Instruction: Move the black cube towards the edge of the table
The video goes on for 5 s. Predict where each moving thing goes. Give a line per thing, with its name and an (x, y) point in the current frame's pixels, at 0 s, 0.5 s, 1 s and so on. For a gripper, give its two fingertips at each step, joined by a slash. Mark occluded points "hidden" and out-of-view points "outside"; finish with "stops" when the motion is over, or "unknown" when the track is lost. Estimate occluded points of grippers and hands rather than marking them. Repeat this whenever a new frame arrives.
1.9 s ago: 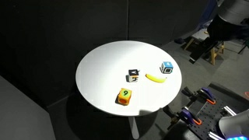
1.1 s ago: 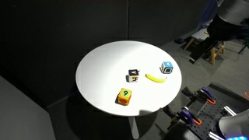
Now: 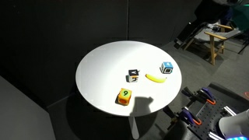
gripper: (187, 42)/(176, 48) (178, 43)/(168, 48) (173, 48)/(163, 51) (173, 48)/(162, 51) (171, 49)/(161, 52) (162, 53)/(151, 54) (153, 56)/(142, 57) (147, 57)/(136, 57) (145, 61)/(135, 61) (144, 63)/(133, 64) (144, 63)/(133, 64)

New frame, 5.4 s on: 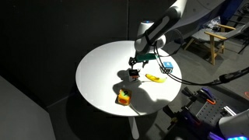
black cube: (133, 75) (133, 75) (133, 75) (133, 75) (132, 75) (133, 75) (134, 75) (137, 75) (144, 77) (150, 80) (152, 82)
gripper: (143, 67)/(133, 69) (142, 71)/(132, 72) (139, 72)/(129, 73) (138, 73)/(130, 74) (135, 73)/(131, 74) (132, 73)/(130, 72) (136, 74)/(134, 73) (139, 74)/(138, 73) (145, 75)/(144, 74) (153, 78)/(151, 77) (155, 80)/(153, 79)

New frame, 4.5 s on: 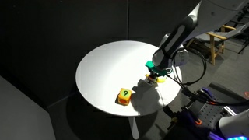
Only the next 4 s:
gripper: (153, 78)/(151, 77) (155, 81)/(153, 79) (155, 83)/(152, 80) (158, 85)/(149, 78) (156, 85)/(146, 79) (157, 80)/(145, 77) (159, 73)/(147, 73) (160, 68)/(149, 71) (160, 62)/(149, 66)

